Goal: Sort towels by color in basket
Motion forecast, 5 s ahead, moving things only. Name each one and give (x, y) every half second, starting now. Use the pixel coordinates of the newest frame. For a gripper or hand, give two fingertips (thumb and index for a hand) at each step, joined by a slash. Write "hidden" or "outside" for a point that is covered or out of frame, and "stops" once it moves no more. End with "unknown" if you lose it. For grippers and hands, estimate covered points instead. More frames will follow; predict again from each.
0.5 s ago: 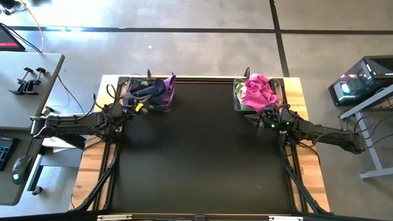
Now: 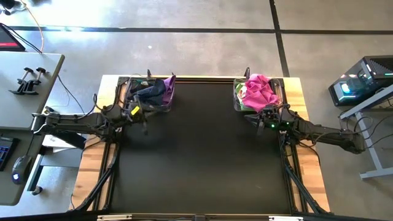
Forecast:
robot's left gripper: (160, 109)/(160, 109) (158, 119)/(158, 119) (159, 119)/(159, 119) (162, 124)/(162, 124) (162, 128)/(162, 128) (161, 137)/(161, 137) (160, 135)/(160, 135) (153, 131)/(153, 131) (155, 121)/(155, 121) stops
robot's right gripper: (245, 116)/(245, 116) (245, 116)/(245, 116) (245, 116)/(245, 116) (245, 116)/(245, 116) (245, 116)/(245, 116) (245, 116)/(245, 116) (245, 116)/(245, 116) (245, 116)/(245, 116) (245, 116)/(245, 116) (248, 123)/(248, 123) (248, 131)/(248, 131)

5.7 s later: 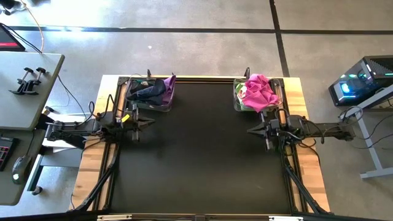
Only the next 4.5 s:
human hand: outside outside (2, 172)/(14, 162) (5, 159)/(17, 152) (6, 166)/(18, 157) stops

